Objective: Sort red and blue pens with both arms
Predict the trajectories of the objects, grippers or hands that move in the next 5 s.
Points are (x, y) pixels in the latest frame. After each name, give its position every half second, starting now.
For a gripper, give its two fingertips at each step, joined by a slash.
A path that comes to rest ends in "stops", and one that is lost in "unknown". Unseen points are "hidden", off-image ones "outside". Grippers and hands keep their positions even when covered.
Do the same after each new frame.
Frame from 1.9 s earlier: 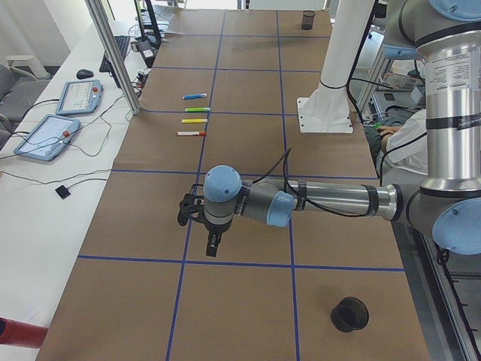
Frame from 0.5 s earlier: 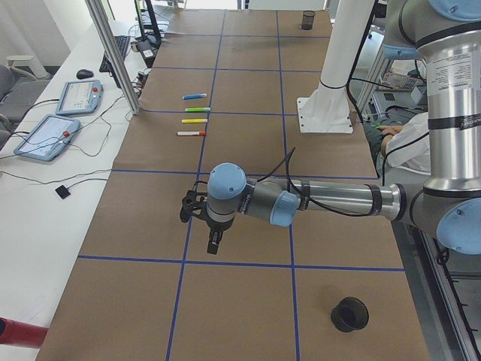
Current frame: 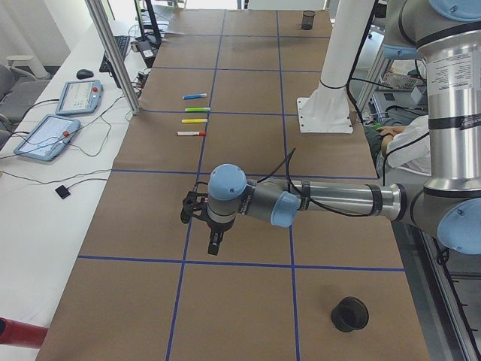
robot's left gripper: (214, 250)/(220, 224) (214, 249)/(221, 223) (213, 247)/(221, 222) (214, 242)/(222, 218) (207, 216)/(214, 194) (205, 203)/(213, 183) (207, 202)/(216, 183) (207, 203)/(216, 184) (207, 206)/(216, 187) stops
robot's right gripper: (245, 9)/(244, 3) (244, 9)/(244, 3) (239, 14)/(239, 8) (228, 33)/(227, 27) (221, 60)/(221, 53) (208, 76)/(208, 68) (195, 87)/(196, 79) (191, 96)/(192, 89) (195, 97)/(195, 90) (196, 97)/(197, 92) (198, 98)/(198, 93)

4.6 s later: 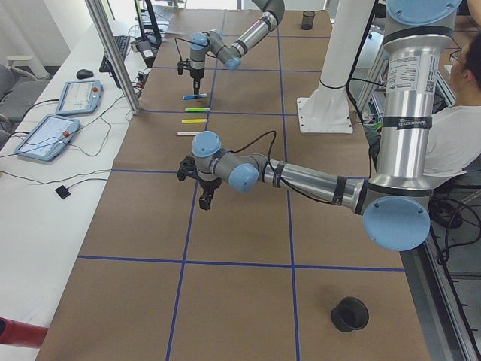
blue pen: (195, 96) (194, 95) (193, 94) (192, 92) (200, 74) (209, 57) (224, 43) (239, 30) (252, 20) (261, 16) (273, 12)
robot's left gripper: (208, 208)/(216, 189) (208, 208)/(216, 189) (208, 208)/(216, 189) (208, 208)/(216, 189) (206, 206)/(214, 186) (204, 201)/(212, 181) (204, 198)/(211, 178) (204, 194)/(211, 174) (204, 191)/(211, 172) stops
robot's right gripper: (197, 97)/(197, 92) (198, 98)/(198, 93) (198, 97)/(198, 95) (195, 93)/(195, 91) (198, 75)/(199, 73) (215, 53)/(215, 51) (228, 43)/(227, 41) (240, 32)/(240, 30) (253, 23)/(253, 21) (267, 16)/(267, 15) (282, 13)/(282, 13)

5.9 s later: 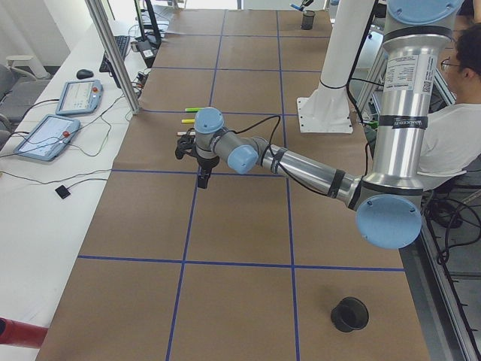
blue pen: (298, 8) (300, 10) (303, 11) (304, 12) (304, 12) (304, 13) (305, 16) (306, 20) stops
robot's left gripper: (204, 187)/(211, 168) (204, 187)/(211, 167) (204, 186)/(211, 166) (204, 185)/(211, 166) (205, 184)/(212, 164) (205, 183)/(212, 164) (205, 183)/(212, 164) (205, 183)/(212, 164) (204, 173)/(210, 154) (198, 154)/(203, 137) (193, 143)/(196, 128)
robot's right gripper: (301, 12)/(300, 11) (302, 14)/(301, 13) (303, 14)/(302, 13) (304, 14)/(304, 13) (304, 14)/(303, 13) (304, 14)/(303, 12) (304, 14)/(301, 8) (288, 9)/(285, 5) (263, 0)/outside outside (228, 2)/outside

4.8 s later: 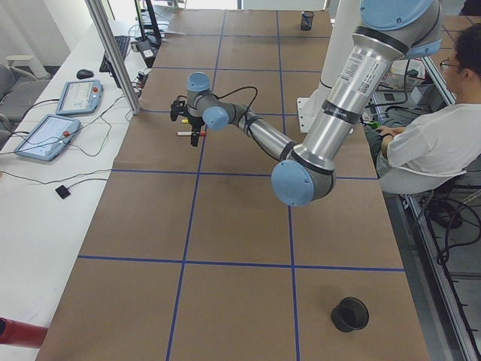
red and white pen: (191, 134) (191, 134) (191, 134) (191, 134) (191, 134) (191, 134) (192, 133) (194, 132) (195, 130) (206, 161) (223, 197)
robot's left gripper: (194, 145)/(197, 130) (192, 139)/(194, 126) (192, 136)/(194, 125) (191, 136)/(193, 127) (191, 138)/(194, 130) (192, 138)/(194, 131) (193, 136)/(193, 134) (190, 132)/(191, 130) (197, 133)/(198, 131) (209, 155)/(209, 152) (218, 199)/(218, 196)
robot's right gripper: (233, 0)/outside (224, 5)/(222, 1) (223, 7)/(221, 3) (223, 8)/(221, 4) (223, 9)/(221, 5) (223, 9)/(221, 5) (223, 10)/(221, 6) (223, 9)/(221, 6) (220, 10)/(218, 6) (218, 14)/(217, 9) (218, 18)/(217, 14)

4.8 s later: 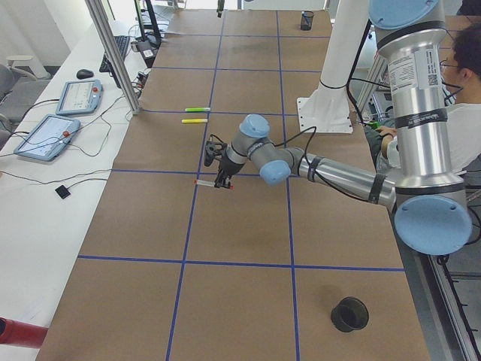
red and white pen: (213, 184) (246, 226) (279, 268) (312, 308) (320, 315) (329, 322) (338, 327) (346, 326) (349, 322) (346, 317) (343, 311)
robot's left gripper: (216, 183)/(216, 180) (231, 239)/(231, 235) (278, 293)/(276, 288) (327, 316)/(324, 311) (346, 326)/(343, 320) (341, 323)/(338, 318) (343, 329)/(340, 323) (350, 327)/(348, 322) (354, 321)/(353, 316) (342, 314)/(341, 308) (346, 315)/(345, 309)

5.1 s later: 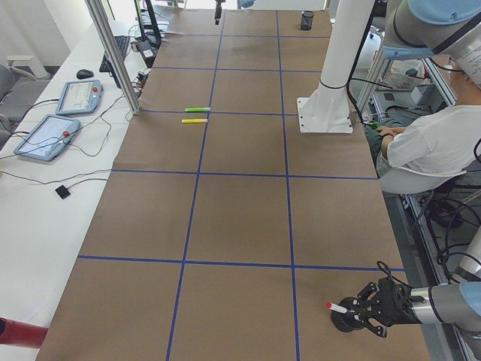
red and white pen: (342, 310) (344, 313) (347, 317) stops
robot's left gripper: (346, 314)/(346, 309) (349, 319)/(347, 299) (350, 323)/(348, 290) (302, 302)/(305, 273) (234, 278)/(238, 250) (188, 243)/(193, 218) (182, 223)/(188, 202) (181, 222)/(188, 202) (176, 236)/(186, 214) (184, 240)/(192, 217) (186, 245)/(195, 222)
robot's right gripper: (216, 25)/(215, 20) (216, 25)/(215, 20) (216, 24)/(215, 20) (216, 23)/(215, 19) (216, 24)/(215, 19) (216, 24)/(215, 19) (217, 27)/(216, 21) (219, 27)/(218, 21) (225, 25)/(223, 19) (228, 26)/(227, 19) (228, 25)/(227, 18)

